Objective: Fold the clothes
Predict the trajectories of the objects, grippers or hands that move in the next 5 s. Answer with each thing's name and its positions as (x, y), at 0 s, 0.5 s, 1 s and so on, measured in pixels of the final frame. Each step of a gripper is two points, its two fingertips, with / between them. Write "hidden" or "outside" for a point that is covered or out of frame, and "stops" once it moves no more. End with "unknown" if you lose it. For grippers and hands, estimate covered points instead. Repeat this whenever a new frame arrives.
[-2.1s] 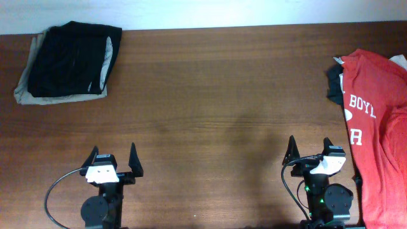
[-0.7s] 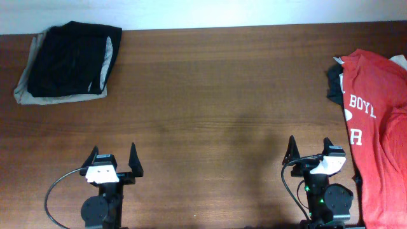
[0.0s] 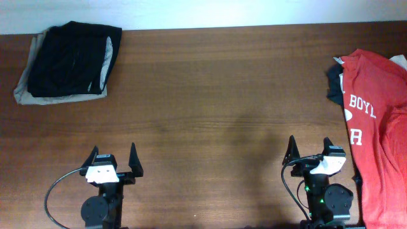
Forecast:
robot's right gripper: (293, 137)/(325, 139) (283, 141)/(299, 131) (330, 99)/(367, 104) (374, 58)/outside (392, 97)/outside (403, 109)/outside (397, 101)/outside (402, 101)/outside (404, 111)/outside outside (359, 59)/(359, 59)

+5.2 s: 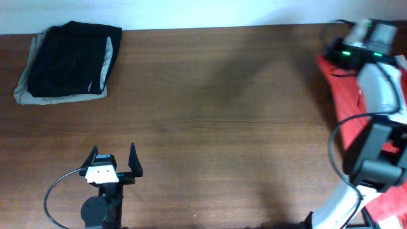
red t-shirt with white print: (374, 130) (324, 114) (277, 114) (258, 114) stops
robot's right gripper: (319, 49)/(319, 49) (190, 58)/(191, 58) (144, 97)/(153, 94) (223, 53)/(243, 60) (291, 78)/(313, 95) (318, 108)/(354, 126) (287, 146)/(317, 154) (281, 154)/(305, 157) (281, 154)/(306, 156) (286, 159)/(299, 160) (293, 158)/(293, 158)

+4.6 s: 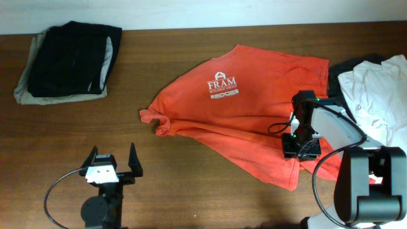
robot's left gripper: (96, 148)/(130, 144) (96, 148)/(130, 144) (96, 148)/(130, 144) (97, 148)/(131, 144) (108, 129)/(145, 139) (121, 91)/(152, 99) (141, 105)/(170, 101) (148, 121)/(174, 114) (149, 125)/(171, 117) (150, 125)/(168, 119) (157, 118)/(162, 117)
robot's right gripper: (287, 160)/(298, 160) (293, 157)/(293, 157) (303, 142)/(303, 142) (299, 150)/(300, 151) (299, 151)/(299, 151) (299, 150)/(299, 150) (299, 148)/(299, 148) stops

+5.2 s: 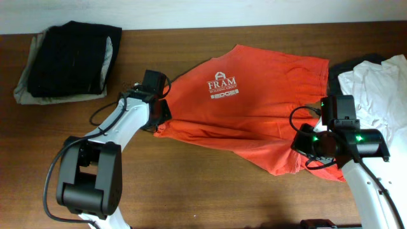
red t-shirt with white print: (255, 112) (254, 105) (195, 138) (224, 146) (237, 93) (253, 46) (246, 77) (246, 83) (247, 83) (247, 83) (243, 89)
robot's left gripper: (157, 119)/(157, 119) (130, 87)/(130, 87) (34, 122)/(34, 122) (81, 61)/(81, 61) (125, 0)/(125, 0) (98, 10)/(100, 10) (169, 84)/(173, 84) (189, 115)/(192, 115) (188, 118)/(196, 118) (192, 125)/(192, 125) (173, 131)/(173, 131)
robot's right gripper: (298, 144)/(299, 144) (313, 123)/(313, 123) (391, 120)/(391, 120) (390, 68)/(390, 68) outside (387, 52)/(387, 52) (321, 93)/(321, 93) (337, 103)/(338, 103) (338, 104)/(339, 104) (338, 104)/(339, 104) (332, 101)/(345, 107)

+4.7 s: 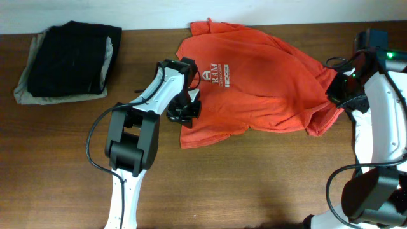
red t-shirt with white print: (247, 83) (240, 94) (230, 96) (230, 96) (230, 96) (230, 96) (230, 96) (215, 101) (193, 113) stops
robot's left gripper: (191, 127)/(191, 127) (158, 133)/(158, 133) (128, 133)/(128, 133) (126, 107)/(153, 99) (139, 91)/(168, 89) (147, 96)/(173, 97) (161, 100)/(164, 100) (132, 113)/(132, 113) (103, 129)/(103, 129) (85, 136)/(114, 123) (86, 134)/(115, 120)
robot's right gripper: (337, 103)/(340, 105) (325, 97)/(353, 111) (317, 98)/(347, 114) (303, 94)/(331, 107) (303, 95)/(331, 109) (302, 96)/(331, 109) (302, 96)/(331, 110) (302, 95)/(331, 109) (288, 90)/(315, 101) (284, 89)/(310, 100) (284, 84)/(306, 94)

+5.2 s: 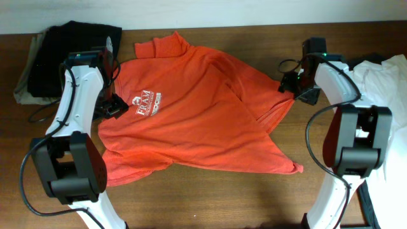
red t-shirt with white print: (191, 113) (191, 113) (197, 110) (206, 106) (219, 105) (219, 105) (219, 105) (220, 105) (223, 105) stops
robot's left gripper: (87, 134)/(115, 119) (87, 132)/(115, 118) (87, 132)/(115, 117) (87, 132)/(115, 117) (89, 131)/(117, 116) (91, 130)/(118, 115) (91, 130)/(118, 115) (91, 130)/(118, 115) (91, 130)/(118, 114) (100, 127)/(129, 112) (147, 135)/(174, 131)
robot's right gripper: (282, 91)/(302, 100) (285, 94)/(300, 100) (293, 89)/(293, 89) (328, 53)/(328, 53) (325, 41)/(352, 54) (307, 78)/(334, 89) (288, 96)/(306, 102) (302, 100)/(303, 100) (326, 85)/(335, 86) (328, 97)/(354, 105) (323, 102)/(351, 113)

